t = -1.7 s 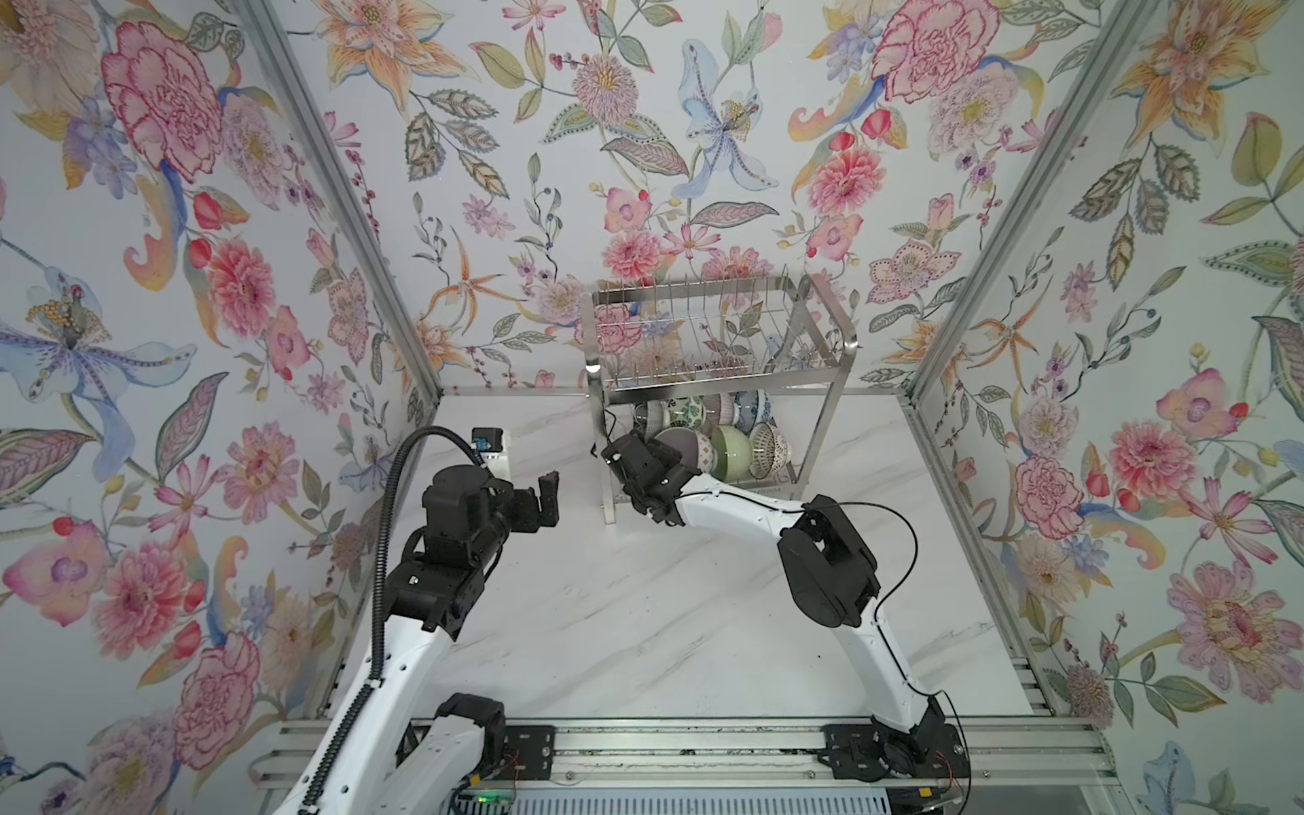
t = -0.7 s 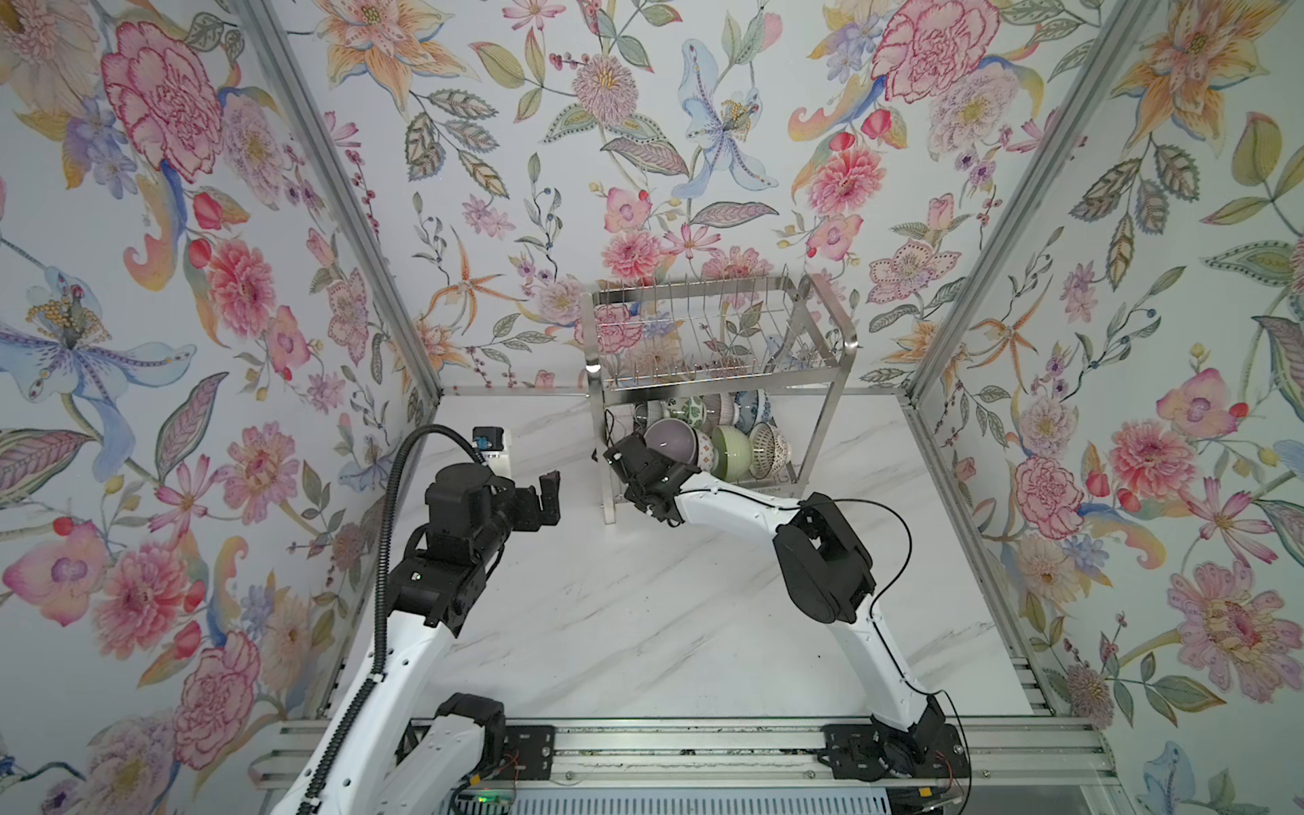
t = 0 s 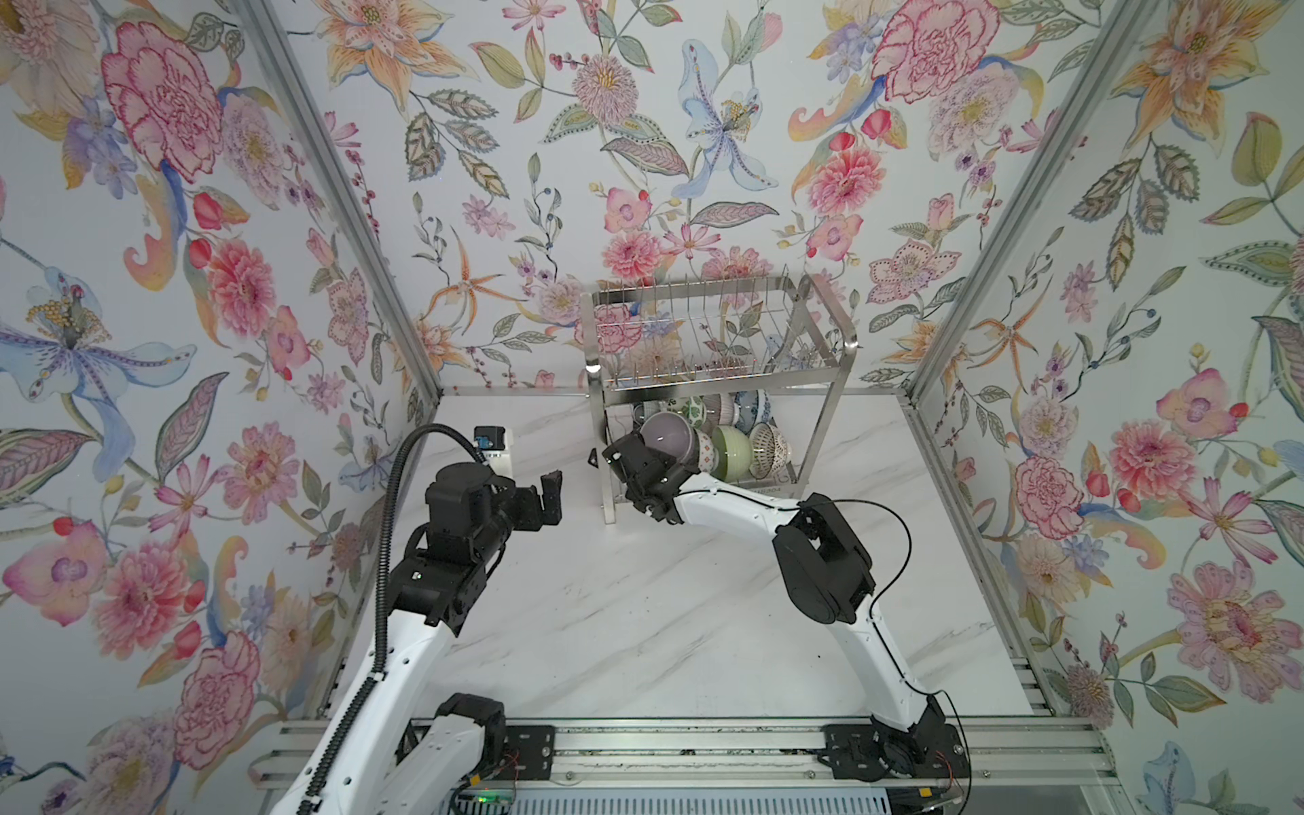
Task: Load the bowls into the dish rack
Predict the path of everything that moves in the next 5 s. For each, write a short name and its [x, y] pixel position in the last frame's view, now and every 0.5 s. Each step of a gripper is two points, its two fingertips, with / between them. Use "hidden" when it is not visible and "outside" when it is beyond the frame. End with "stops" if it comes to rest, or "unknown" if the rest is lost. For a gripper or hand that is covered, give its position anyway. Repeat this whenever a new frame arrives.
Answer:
lilac bowl: [668, 438] [663, 428] [664, 424] [667, 422] [671, 421] [674, 420] [683, 416] [694, 414] [696, 435] [696, 462] [695, 490]
robot's right gripper: [650, 464]/[650, 462] [654, 455]/[654, 453] [657, 450]/[657, 448] [662, 444]/[662, 442] [664, 438]/[664, 436] [670, 433]/[670, 431] [682, 425]/[682, 423] [691, 418]/[691, 417] [698, 428]/[698, 426] [694, 460]/[694, 458] [687, 515]/[688, 513]

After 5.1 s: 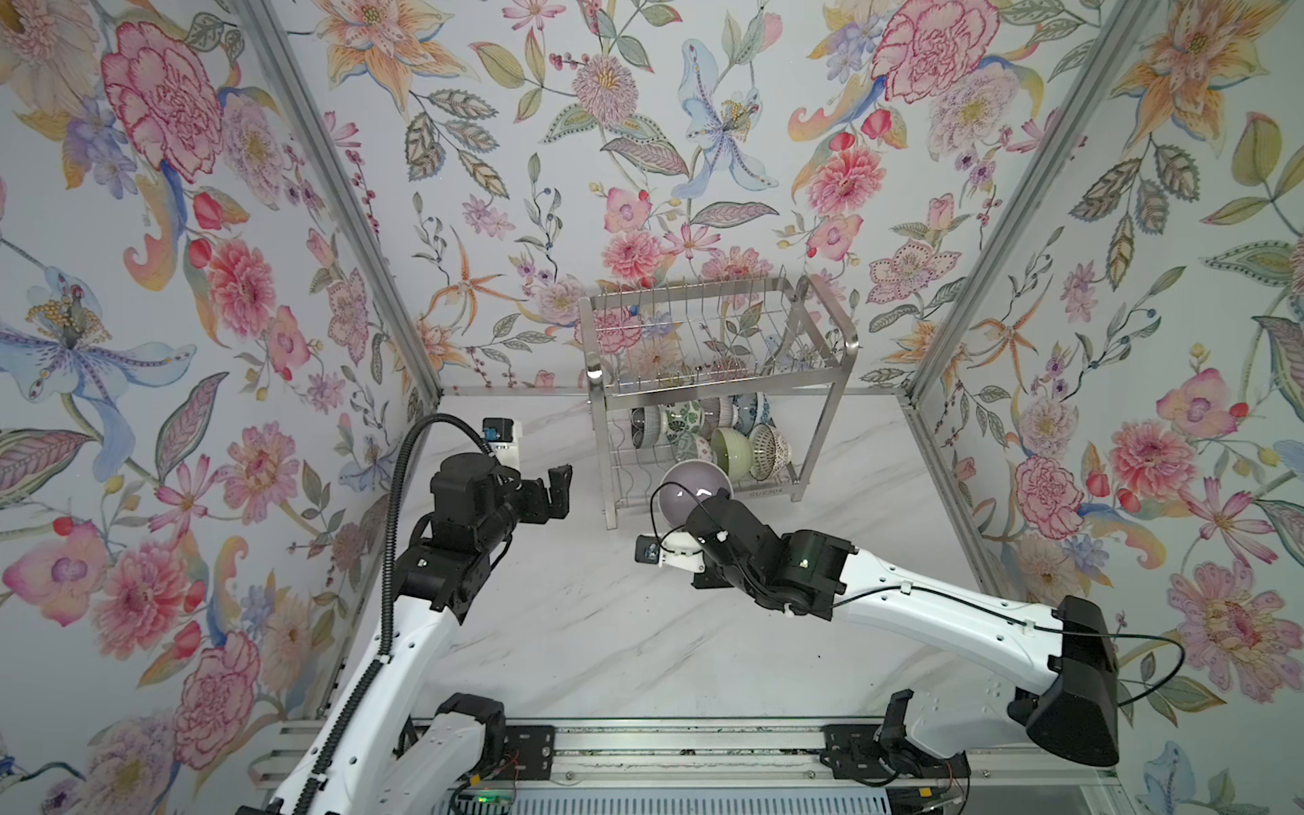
lilac bowl: [695, 495] [700, 563] [691, 572] [689, 575] [689, 577] [689, 577] [689, 577] [689, 578] [689, 578] [695, 521] [687, 499]
robot's left gripper: [514, 467]/[570, 469] [515, 470]/[571, 473] [525, 479]/[581, 485] [535, 483]/[590, 490] [555, 498]/[610, 511] [615, 557]/[669, 568] [627, 578]/[675, 586] [653, 574]/[673, 578] [661, 573]/[665, 574] [658, 506]/[662, 507] [650, 489]/[654, 489]
robot's right gripper: [686, 534]/[686, 532] [698, 615]/[698, 613] [682, 611]/[682, 607] [679, 607]/[680, 599] [675, 617]/[684, 560] [716, 546]/[758, 499] [739, 545]/[787, 510] [745, 543]/[793, 510] [745, 544]/[793, 511] [726, 519]/[771, 490] [708, 492]/[727, 486]

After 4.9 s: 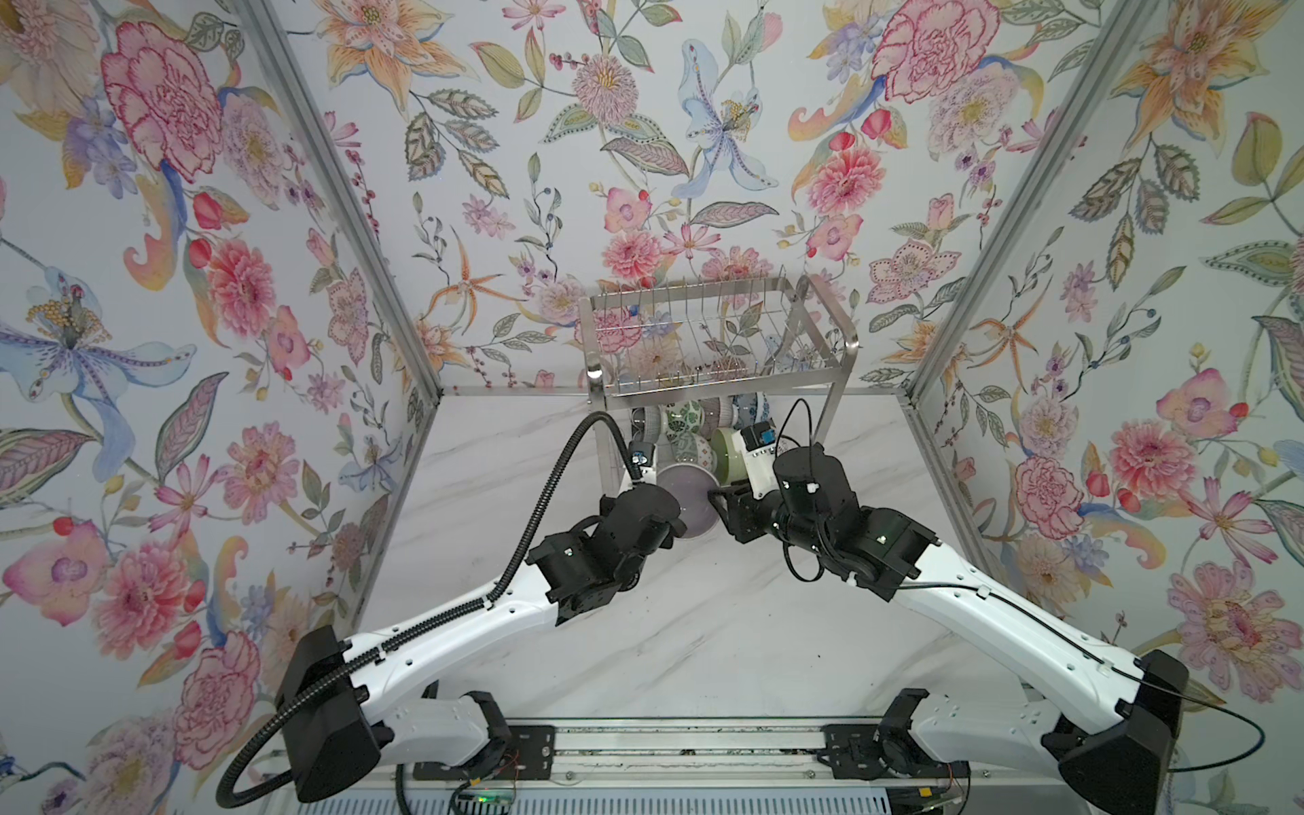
lilac bowl: [687, 499] [687, 501] [702, 484] [765, 396] [821, 307] [786, 322] [787, 329] stops
robot's left gripper: [651, 489]/[655, 490] [649, 488]/[655, 489] [610, 472]/[673, 482] [584, 476]/[645, 482] [566, 488]/[628, 493] [553, 496]/[615, 499] stops
robot's right gripper: [709, 495]/[731, 487] [707, 492]/[713, 491] [730, 463]/[734, 461] [782, 371]/[786, 368] [847, 244]/[852, 240] [796, 296]/[799, 293] [801, 312]/[803, 309] [811, 326]/[816, 320] [816, 333]/[830, 319] [813, 327]/[814, 325] [809, 319]/[811, 317]

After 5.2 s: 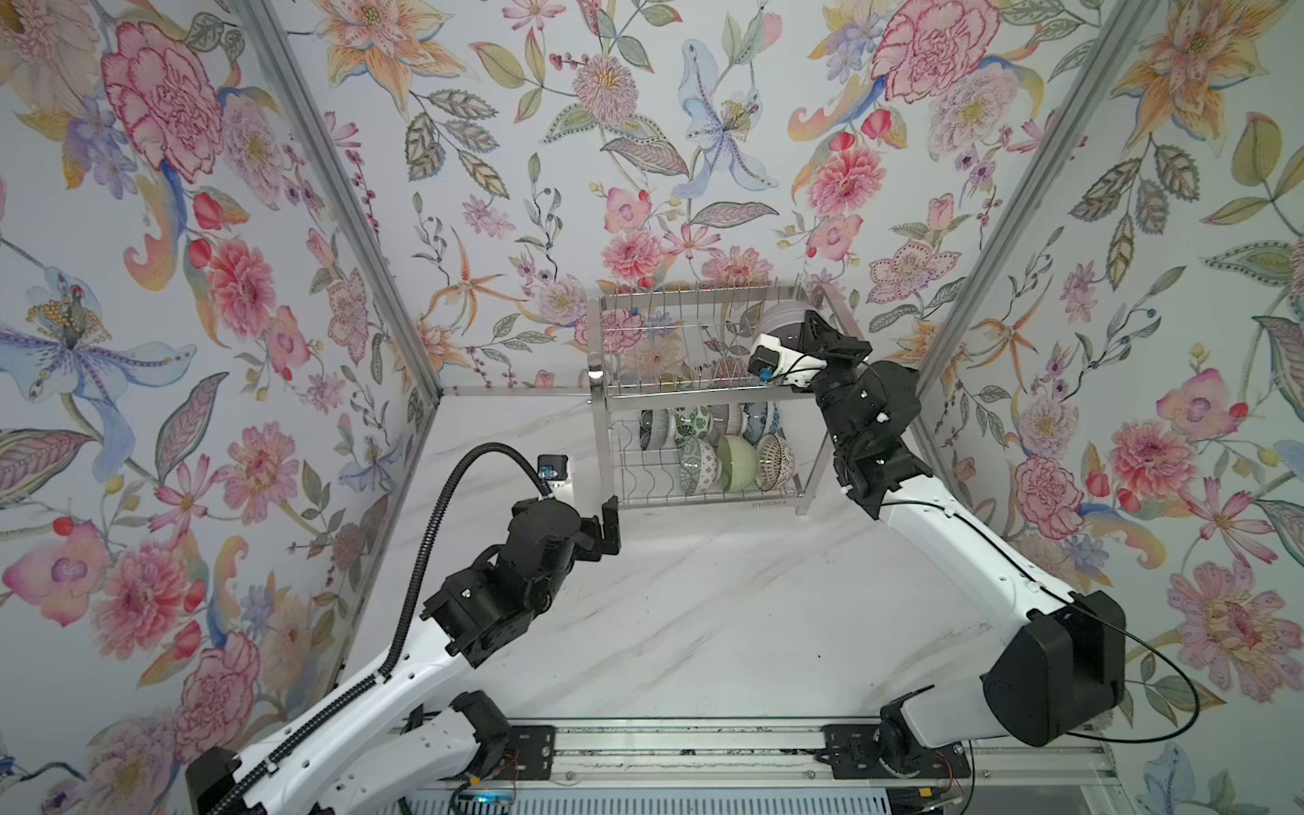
lilac bowl: [789, 332] [789, 324] [792, 334] [798, 348] [801, 358] stops
robot's left gripper: [554, 497]/[615, 500] [553, 496]/[614, 499] [553, 496]/[614, 499] [553, 496]/[614, 499] [555, 495]/[616, 497] [555, 495]/[616, 498] [533, 484]/[596, 486] [475, 506]/[536, 496] [445, 534]/[503, 522] [459, 489]/[514, 484] [466, 502]/[520, 499]
robot's right gripper: [808, 314]/[810, 312] [813, 303]/[815, 301] [819, 321]/[821, 319] [823, 347]/[824, 345] [812, 376]/[825, 362] [798, 420]/[833, 373] [880, 416]/[959, 384] [881, 489]/[945, 494] [860, 510]/[915, 519] [864, 507]/[918, 516] [834, 509]/[885, 513]

